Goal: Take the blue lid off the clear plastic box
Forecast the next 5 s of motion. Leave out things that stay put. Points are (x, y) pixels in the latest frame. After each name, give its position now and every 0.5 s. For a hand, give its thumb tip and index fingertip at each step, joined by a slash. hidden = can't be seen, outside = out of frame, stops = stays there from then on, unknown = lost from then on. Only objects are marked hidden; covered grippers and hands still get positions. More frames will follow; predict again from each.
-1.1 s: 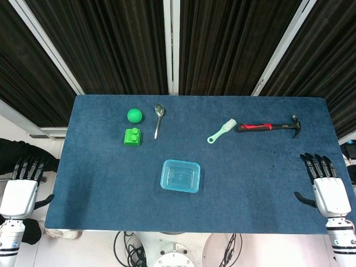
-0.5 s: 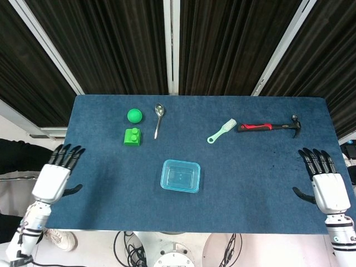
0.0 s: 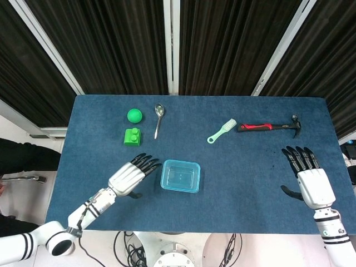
blue translucent lid: (180, 176) (180, 176) (181, 175) (182, 173) (183, 172) (184, 171) stops
left robot hand: (142, 195)/(161, 164) (165, 197)/(187, 166) (176, 192)/(196, 160) (171, 187)/(190, 155) (171, 185)/(187, 153) (173, 184)/(187, 154) stops
right robot hand: (281, 186)/(282, 149) (279, 186)/(280, 149) (275, 187)/(274, 151) (256, 190)/(251, 156) (235, 191)/(228, 159) (210, 192)/(201, 163) (198, 192)/(188, 165) (195, 191)/(184, 164) (195, 190)/(185, 163) (195, 188)/(186, 160) (195, 186)/(186, 164)

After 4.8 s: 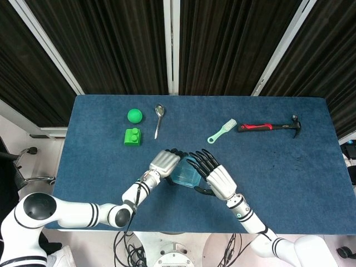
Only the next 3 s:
blue translucent lid: (185, 170) (187, 170) (187, 168) (188, 166) (212, 150) (233, 147) (240, 137)
left robot hand: (174, 185)/(189, 154) (177, 187)/(191, 153) (175, 185)/(189, 150) (159, 174)/(168, 139) (132, 160)/(135, 124) (98, 159)/(93, 121) (72, 158)/(63, 122)
right robot hand: (194, 187)/(186, 160) (196, 185)/(186, 170) (197, 183)/(190, 173) (199, 170)/(193, 163) (223, 151)/(219, 144) (245, 138)/(241, 134) (263, 151)/(266, 117)

